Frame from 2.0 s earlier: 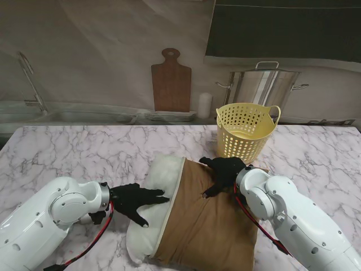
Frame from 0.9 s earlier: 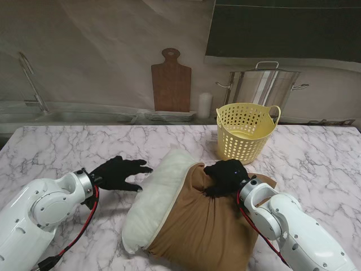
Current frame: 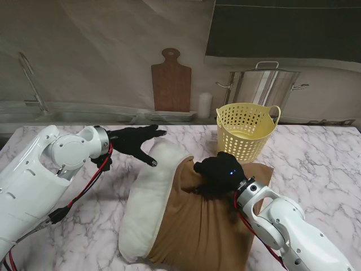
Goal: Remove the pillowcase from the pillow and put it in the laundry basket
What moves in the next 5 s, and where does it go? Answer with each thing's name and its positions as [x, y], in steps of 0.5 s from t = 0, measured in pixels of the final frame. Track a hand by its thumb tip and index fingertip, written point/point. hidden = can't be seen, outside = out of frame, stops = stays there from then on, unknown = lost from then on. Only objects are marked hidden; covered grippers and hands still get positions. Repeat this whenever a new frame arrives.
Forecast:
white pillow: [187, 211] [187, 207] [189, 200] [189, 192] [185, 191] [183, 192] [186, 192] [190, 183] [193, 174] [192, 175] [191, 176]
brown pillowcase: [208, 219] [207, 213] [209, 205] [211, 199] [209, 196] [209, 198] [212, 200] [213, 190] [215, 180] stops
left robot hand: [155, 164]/[166, 133] [167, 164]/[177, 134] [171, 156]/[173, 136] [166, 148]/[168, 130] [165, 146]/[168, 127] [166, 147]/[169, 129] [166, 149]/[171, 129] [160, 147]/[165, 118] [154, 145]/[160, 107] [158, 148]/[163, 116] [162, 151]/[168, 125]
right robot hand: [193, 191]/[195, 168] [187, 186]/[189, 161] [192, 179]/[195, 156] [197, 176]/[201, 154] [194, 179]/[197, 144] [193, 178]/[194, 139] [194, 170]/[195, 142] [192, 164]/[190, 139] [190, 158]/[186, 136] [188, 159]/[184, 138] [187, 160]/[182, 139]

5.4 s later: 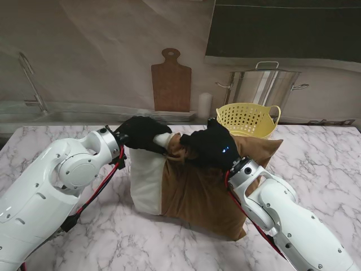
white pillow: [191, 177] [193, 180] [194, 181] [192, 179] [191, 176] [186, 171] [178, 162] [166, 168] [158, 174] stops
brown pillowcase: [213, 182] [216, 185] [218, 188] [221, 188] [225, 189] [234, 193] [248, 197] [260, 202] [250, 206] [240, 210] [236, 221]
left robot hand: [166, 153]/[171, 132] [167, 151]/[172, 131] [166, 149]/[170, 130] [160, 146]/[164, 127] [155, 144]/[158, 124] [147, 144]/[150, 123] [136, 145]/[138, 125] [125, 148]/[127, 130] [117, 154]/[117, 138] [113, 150]/[115, 133] [132, 153]/[134, 132]
right robot hand: [186, 161]/[181, 141] [198, 161]/[196, 144] [211, 161]/[210, 145] [225, 160]/[224, 144] [239, 160]/[239, 143] [259, 168]/[260, 154] [283, 175]/[282, 162] [300, 176]/[300, 163] [271, 171]/[269, 158] [247, 170]/[243, 158] [234, 185]/[231, 173]

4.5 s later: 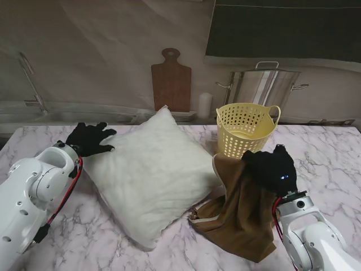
brown pillowcase: [240, 210] [236, 221] [237, 224] [236, 225] [236, 225] [236, 225] [236, 224] [237, 228] [240, 224] [257, 174] [255, 132]
left robot hand: [113, 149]/[116, 132] [133, 153]/[135, 132] [137, 156]/[138, 136] [136, 156]/[137, 136] [135, 155]/[136, 135] [136, 156]/[136, 136] [137, 158]/[137, 138] stops
right robot hand: [246, 171]/[243, 158] [234, 186]/[230, 174] [225, 221]/[227, 210] [229, 226]/[225, 199] [228, 224]/[222, 187] [220, 233]/[215, 193] [224, 239]/[215, 201] [227, 230]/[217, 213] [235, 217]/[227, 200] [248, 165]/[239, 151] [248, 120]/[239, 107]

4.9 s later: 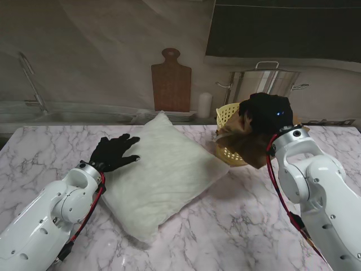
brown pillowcase: [257, 137] [249, 108] [245, 102] [238, 108] [238, 110] [240, 117] [242, 121] [240, 121] stops
left robot hand: [139, 158]/[140, 138] [138, 159]/[139, 139] [140, 160]/[141, 140] [142, 161]/[143, 142] [143, 161]/[144, 142] [143, 162]/[145, 143] [144, 162]/[145, 143] [145, 163]/[147, 143] [145, 161]/[147, 141] stops
right robot hand: [249, 125]/[240, 112] [245, 97]/[237, 83] [244, 92]/[236, 78] [239, 97]/[231, 84] [241, 99]/[234, 84] [249, 108]/[242, 93] [254, 121]/[246, 107] [241, 126]/[237, 104] [229, 125]/[230, 92] [223, 116]/[222, 86] [232, 119]/[233, 90]

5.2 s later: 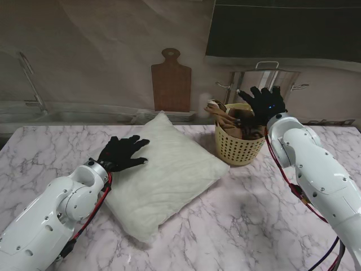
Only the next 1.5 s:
left robot hand: [147, 161]/[149, 141] [150, 154]/[152, 135] [154, 145]/[155, 128] [156, 152]/[156, 140]
right robot hand: [236, 122]/[237, 91] [223, 132]/[225, 103] [209, 143]/[212, 116] [207, 165]/[211, 144]

